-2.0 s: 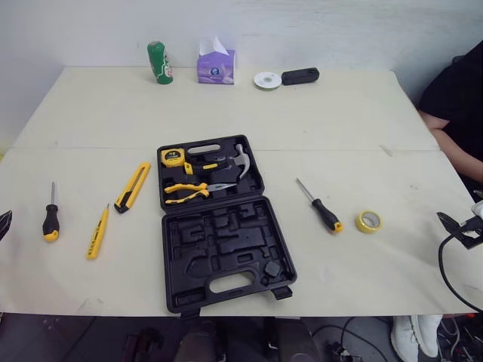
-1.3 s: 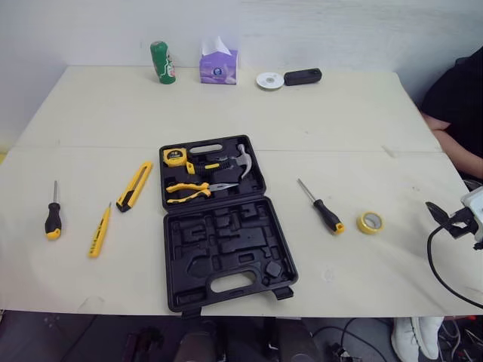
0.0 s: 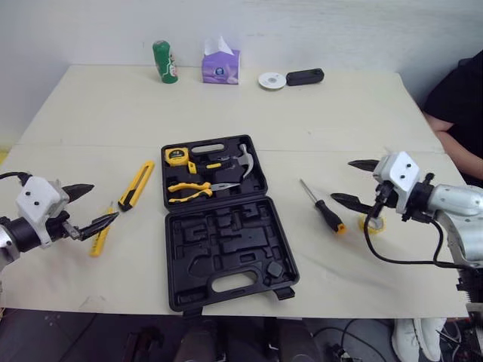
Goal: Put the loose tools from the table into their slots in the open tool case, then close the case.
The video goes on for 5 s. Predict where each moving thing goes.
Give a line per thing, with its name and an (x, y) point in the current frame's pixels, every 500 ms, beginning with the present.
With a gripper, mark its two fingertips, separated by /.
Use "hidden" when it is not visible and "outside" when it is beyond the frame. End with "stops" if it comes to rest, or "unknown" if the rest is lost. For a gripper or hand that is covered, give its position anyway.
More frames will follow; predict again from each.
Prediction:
black plastic tool case: (226, 224) (226, 224) (228, 224) (234, 226) (239, 228) (243, 229) (244, 229) (241, 230) (235, 228) stops
black and yellow screwdriver: hidden hidden (57, 211) (61, 209) (65, 206) (68, 204) hidden (63, 207) (56, 213) stops
black and yellow screwdriver: (327, 210) (328, 211) (329, 211) (331, 213) (334, 214) (335, 215) (336, 215) (333, 214) (327, 211) stops
yellow voltage tester pen: (101, 232) (102, 231) (103, 230) (106, 227) (110, 225) (112, 224) (112, 225) (108, 227) (102, 232) stops
left gripper: (94, 186)/(119, 213) (130, 201)/(142, 215) (162, 213)/(163, 216) (175, 209)/(176, 213) (188, 205)/(189, 209) (170, 197)/(175, 205) (105, 182)/(122, 199) outside outside (0, 215)/(2, 228) (7, 216)/(41, 218)
right gripper: (348, 163)/(330, 195) (309, 178)/(300, 194) (279, 191)/(278, 195) (285, 199)/(284, 202) (291, 206)/(291, 210) (313, 208)/(311, 215) (356, 199)/(350, 214) (481, 207)/(454, 229) outside (405, 162)/(377, 194) (336, 154)/(320, 199)

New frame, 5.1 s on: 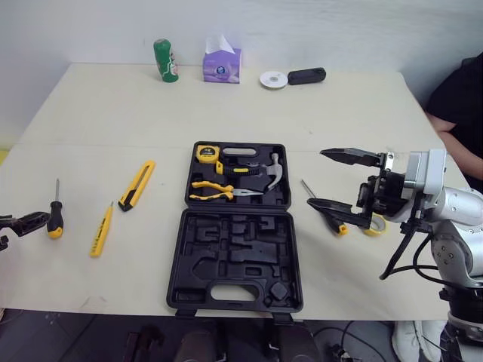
black plastic tool case: (236, 228) (237, 228) (236, 228) (235, 228) (239, 229) (239, 229) (241, 230) (242, 229) stops
black and yellow screwdriver: (56, 213) (57, 212) (57, 213) (60, 210) (72, 166) (199, 181) (235, 216) (231, 219) stops
black and yellow screwdriver: (328, 211) (329, 212) (328, 212) (326, 211) (331, 213) (330, 213) (333, 213) (334, 213) stops
left gripper: (9, 216)/(51, 215) (36, 214)/(75, 214) (41, 219)/(78, 219) (58, 219)/(70, 220) (66, 176)/(82, 181) (192, 181)/(187, 197) (221, 213)/(216, 224) (219, 215)/(215, 225) (219, 215)/(215, 225) (220, 213)/(215, 224) (229, 196)/(225, 222)
right gripper: (319, 152)/(306, 201) (285, 160)/(278, 215) (276, 165)/(273, 219) (278, 169)/(274, 222) (294, 170)/(287, 220) (316, 179)/(307, 226) (316, 194)/(307, 241) (316, 195)/(306, 242) stops

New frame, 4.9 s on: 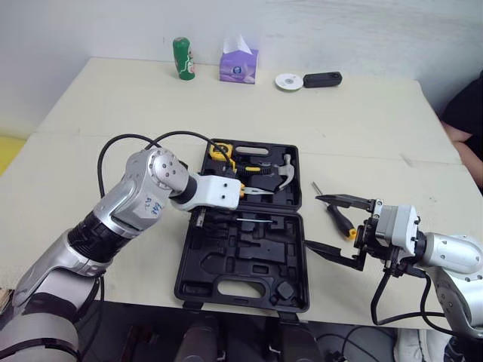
yellow voltage tester pen: hidden hidden hidden hidden hidden (122, 223) (121, 224) (120, 224) (118, 225) (114, 227) (110, 229)
left gripper: (226, 204)/(223, 225) (243, 167)/(237, 212) (232, 179)/(232, 186) (232, 213)/(232, 216) (238, 215)/(237, 218) (243, 218)/(242, 221) (243, 218)/(243, 222) (226, 207)/(227, 213) (147, 197)/(160, 209) (38, 204)/(71, 220) outside
right gripper: (315, 197)/(303, 242) (312, 198)/(303, 243) (315, 201)/(305, 245) (317, 201)/(306, 246) (317, 206)/(306, 250) (317, 207)/(306, 251) (318, 207)/(306, 250) (331, 202)/(317, 244) (392, 206)/(367, 239) (475, 225)/(435, 245) outside

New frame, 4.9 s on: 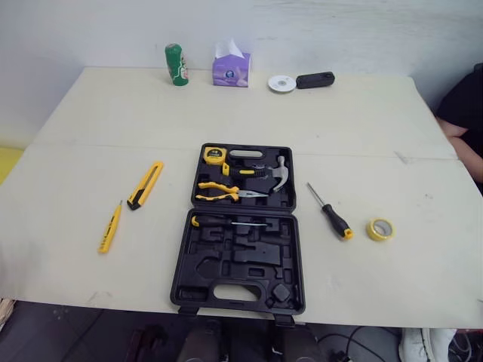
black and yellow screwdriver: (333, 216) (331, 215) (334, 215) (334, 215) (334, 215) (335, 214) (336, 212) (330, 205) (289, 201) (260, 228) (259, 231)
left gripper: outside (1, 201)/(41, 209) (122, 172)/(143, 199) (214, 181)/(220, 220) (226, 189)/(230, 231) (235, 196)/(238, 240) (235, 199)/(236, 246) (233, 206)/(230, 253) (206, 206)/(205, 252) (174, 218)/(179, 258) (178, 221)/(182, 261)
right gripper: outside outside (438, 210)/(400, 226) (366, 207)/(339, 226) (356, 214)/(330, 231) (348, 220)/(325, 233) (346, 219)/(334, 226) (341, 212)/(330, 220) (303, 202)/(298, 216) (272, 224)/(271, 235) (269, 226)/(268, 236)

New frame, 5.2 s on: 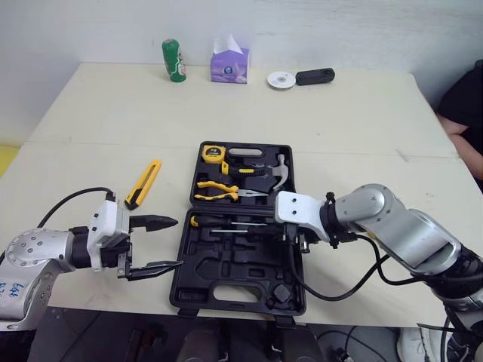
left gripper: (179, 222)/(183, 262) (179, 221)/(183, 261) (179, 219)/(185, 259) (180, 214)/(187, 254) (182, 207)/(190, 245) (183, 209)/(190, 247) (183, 208)/(191, 245) (183, 211)/(191, 247) (183, 214)/(192, 250) (154, 198)/(169, 229) (8, 216)/(47, 225)
right gripper: (267, 227)/(266, 237) (266, 229)/(266, 239) (267, 227)/(267, 243) (267, 209)/(267, 248) (253, 223)/(253, 236) (250, 234)/(250, 239) (249, 233)/(249, 237) (246, 232)/(246, 237) (242, 232)/(242, 238) (297, 192)/(289, 220) (481, 192)/(441, 213)

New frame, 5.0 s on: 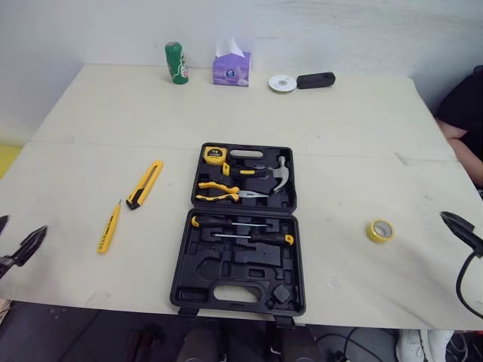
yellow voltage tester pen: (109, 229) (104, 233) (102, 234) (108, 230) (111, 228) (110, 228) (109, 227) (150, 225) (190, 223) (231, 222) (223, 238)
left gripper: (8, 216)/(47, 225) (4, 218)/(44, 223) (12, 218)/(53, 219) (62, 221)/(98, 221) (87, 232)/(123, 231) (98, 234)/(126, 233) (103, 235)/(113, 235) (142, 227)/(146, 233) (181, 218)/(180, 231) (220, 210)/(213, 228) (213, 230)/(208, 244)
right gripper: (481, 192)/(441, 213) (481, 198)/(451, 217) (465, 193)/(440, 214) (371, 167)/(349, 201) (297, 175)/(292, 226) (278, 189)/(278, 242) (278, 189)/(277, 241) (290, 195)/(287, 246) (301, 202)/(297, 251) (313, 209)/(307, 256) (308, 214)/(302, 261)

